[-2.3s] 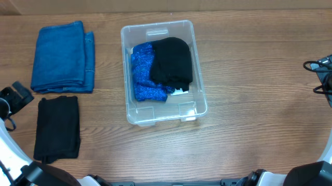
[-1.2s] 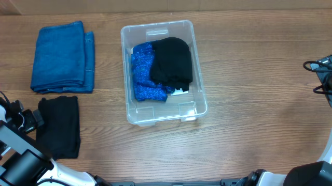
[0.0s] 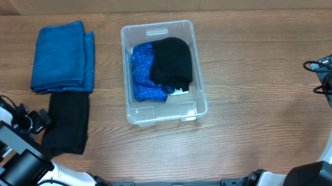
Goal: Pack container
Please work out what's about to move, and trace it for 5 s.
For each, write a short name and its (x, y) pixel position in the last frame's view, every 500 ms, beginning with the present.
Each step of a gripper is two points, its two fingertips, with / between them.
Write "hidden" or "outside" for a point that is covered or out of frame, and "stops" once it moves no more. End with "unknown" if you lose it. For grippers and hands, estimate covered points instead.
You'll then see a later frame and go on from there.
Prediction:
folded black garment: (67, 123) (73, 120) (73, 120) (73, 120) (73, 120) (73, 120) (81, 120) (81, 120) (81, 120) (85, 120) (92, 120)
robot's left gripper: (34, 140)/(55, 123) (48, 123)/(66, 110) (53, 111)/(71, 105) (53, 114)/(71, 108) (56, 118)/(74, 112) (60, 116)/(76, 109) (68, 117)/(80, 108) (59, 117)/(73, 106) (63, 117)/(77, 107) (75, 116)/(85, 106) (78, 115)/(85, 105)

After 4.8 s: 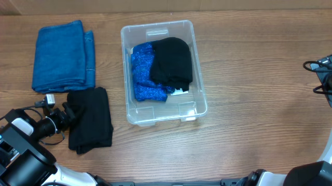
folded black garment: (90, 119) (94, 120) (94, 120) (96, 119) (100, 100) (103, 67) (107, 34) (141, 55) (161, 72) (161, 80) (160, 88)
robot's left gripper: (77, 115)/(85, 104) (81, 117)/(85, 110) (82, 117)/(85, 113) (84, 114)/(85, 114) (78, 102)/(78, 101) (52, 71)/(52, 70) (97, 26)/(98, 26) (153, 41)/(154, 42) (160, 68)/(161, 68) (165, 83)/(165, 83) (163, 85)/(164, 85)

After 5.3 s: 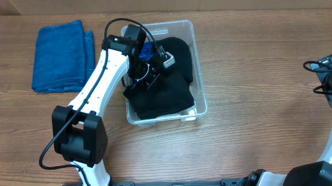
folded black garment: (160, 94) (162, 94) (163, 95) (163, 95) (163, 95) (163, 95) (163, 95) (165, 89) (171, 79) (174, 79) (169, 85)
robot's left gripper: (165, 87)/(165, 87) (166, 83)/(170, 89) (167, 77)/(174, 86) (151, 72)/(164, 89) (154, 80)/(164, 99) (160, 87)/(169, 106) (161, 92)/(165, 101) (163, 95)/(163, 96) (172, 77)/(172, 78) (174, 77)/(175, 78) (167, 77)/(168, 78)

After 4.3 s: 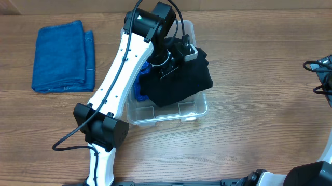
folded black garment: (176, 76) (171, 83) (166, 89) (167, 96) (168, 100) (168, 100) (168, 100) (168, 100) (168, 100) (168, 97) (168, 93)
robot's left gripper: (175, 78)/(175, 79) (170, 76)/(171, 78) (164, 84)/(166, 86) (167, 97)/(170, 100) (161, 95)/(169, 107) (166, 58)/(177, 73) (177, 63)/(177, 63) (178, 94)/(178, 94) (173, 104)/(173, 104) (167, 107)/(167, 107) (166, 90)/(167, 91)

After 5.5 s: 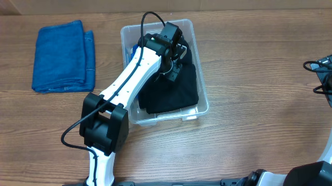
folded black garment: (169, 89) (169, 92) (169, 95) stops
robot's left gripper: (171, 75)/(171, 75) (169, 63)/(169, 63) (166, 78)/(166, 78) (167, 86)/(167, 86) (175, 72)/(175, 72) (186, 80)/(186, 80) (190, 87)/(190, 87) (165, 78)/(165, 78) (155, 83)/(155, 83) (151, 91)/(151, 91) (158, 64)/(158, 64)

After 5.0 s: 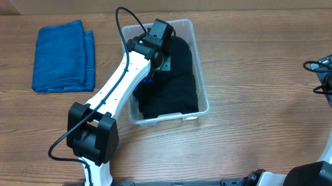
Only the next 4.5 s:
robot's left gripper: (158, 64)/(158, 64) (170, 83)/(170, 83) (172, 86)/(172, 86) (183, 68)/(183, 68) (186, 84)/(186, 84) (179, 81)/(179, 81) (159, 81)/(159, 81) (150, 96)/(150, 96) (151, 66)/(155, 66) (73, 46)/(101, 34)

